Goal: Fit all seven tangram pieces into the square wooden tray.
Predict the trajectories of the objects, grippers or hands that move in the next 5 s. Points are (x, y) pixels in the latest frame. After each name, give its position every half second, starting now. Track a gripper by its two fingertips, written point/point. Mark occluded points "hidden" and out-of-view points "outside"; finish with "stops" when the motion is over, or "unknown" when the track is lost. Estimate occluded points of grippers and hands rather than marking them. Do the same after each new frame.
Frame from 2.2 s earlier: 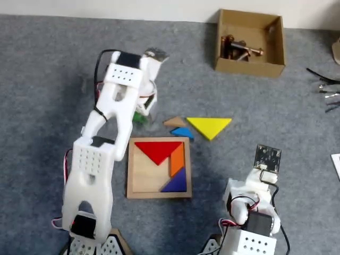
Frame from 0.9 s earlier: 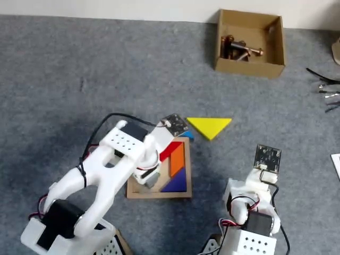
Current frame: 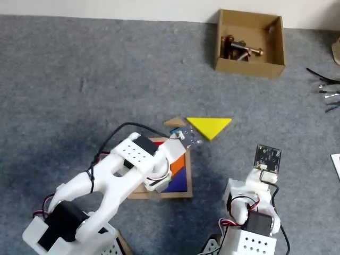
left gripper: (155, 196)/(151, 176) (159, 190)/(153, 171) (163, 185)/(155, 167) (163, 179)/(155, 164) (151, 172)/(148, 166) (150, 175)/(148, 171) (154, 181)/(152, 176) (154, 186)/(152, 181) (156, 184)/(153, 179) (152, 180)/(150, 176) (148, 181)/(145, 176)

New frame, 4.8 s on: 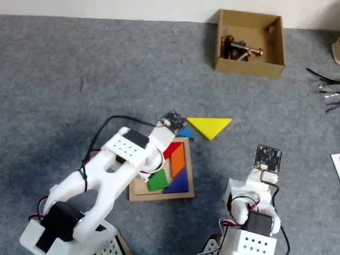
green square piece: (157, 180) (159, 181) (162, 182) stops
left gripper: (146, 180)/(144, 175) (150, 183)/(147, 178) (153, 187)/(150, 181) (157, 191)/(154, 184) (150, 180)/(147, 174) (143, 169)/(140, 164) (136, 158)/(133, 154) (118, 143)/(115, 139) (101, 136)/(100, 132) (103, 139)/(102, 134) (125, 140)/(123, 132)

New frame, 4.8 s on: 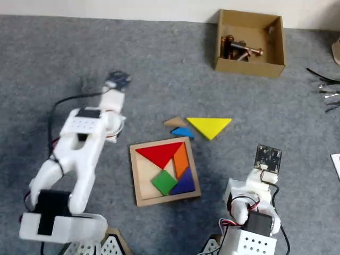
small blue triangle: (183, 132) (183, 132) (183, 132) (187, 133) (193, 135) stops
left gripper: (110, 141)/(109, 135) (147, 138)/(144, 127) (171, 132)/(166, 120) (178, 132)/(173, 118) (182, 133)/(176, 118) (183, 133)/(176, 118) (178, 131)/(172, 117) (175, 130)/(171, 117) (175, 129)/(171, 118) (174, 128)/(171, 118) (169, 127)/(166, 117)

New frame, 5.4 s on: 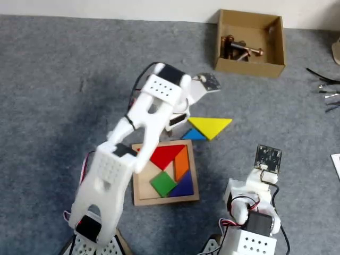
left gripper: (169, 133)/(166, 123) (153, 156)/(151, 146) (140, 198)/(140, 187) (143, 202)/(143, 191) (145, 202)/(145, 191) (143, 204)/(144, 191) (141, 206)/(143, 191) (143, 202)/(144, 188) (146, 197)/(146, 185) (149, 192)/(147, 182) (139, 183)/(137, 178)

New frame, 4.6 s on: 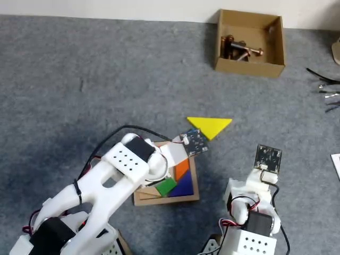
left gripper: (146, 186)/(144, 180) (137, 183)/(135, 178) (137, 185)/(135, 181) (144, 196)/(142, 192) (146, 199)/(144, 194) (147, 200)/(146, 195) (152, 200)/(150, 195) (146, 201)/(144, 196) (137, 202)/(136, 197) (137, 201)/(136, 196) (141, 199)/(140, 195)

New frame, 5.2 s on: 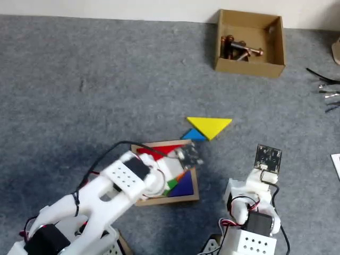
left gripper: (143, 199)/(142, 194) (148, 204)/(147, 199) (152, 193)/(151, 188) (161, 173)/(159, 167) (169, 162)/(168, 154) (177, 152)/(176, 141) (185, 145)/(184, 132) (189, 143)/(188, 131) (186, 141)/(185, 131) (177, 140)/(175, 131) (178, 141)/(177, 131)

